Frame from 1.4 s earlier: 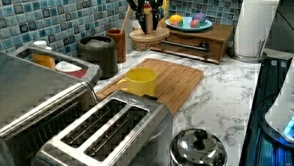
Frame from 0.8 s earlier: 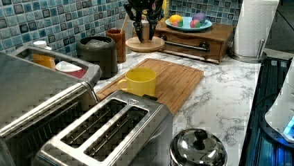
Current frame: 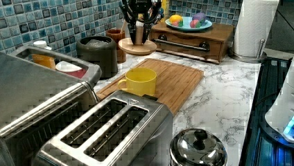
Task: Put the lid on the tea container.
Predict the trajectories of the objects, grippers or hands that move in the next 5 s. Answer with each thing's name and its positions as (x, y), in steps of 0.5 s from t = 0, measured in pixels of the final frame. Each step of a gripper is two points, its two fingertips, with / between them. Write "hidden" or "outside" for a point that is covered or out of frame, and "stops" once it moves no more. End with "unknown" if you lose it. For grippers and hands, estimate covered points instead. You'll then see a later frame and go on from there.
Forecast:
round wooden lid with peg handle: (138, 44) (133, 36) (119, 21) (105, 14) (98, 19) (98, 31) (96, 33) (95, 35) (96, 36) stops
black robot gripper: (134, 44)/(144, 43) (129, 35)/(139, 34) (116, 20)/(125, 19) (101, 13)/(111, 13) (94, 18)/(103, 17) (94, 30)/(103, 29) (93, 33)/(102, 32) (90, 34)/(100, 33) (87, 30)/(104, 28) (84, 25)/(107, 23) (83, 22)/(107, 21)

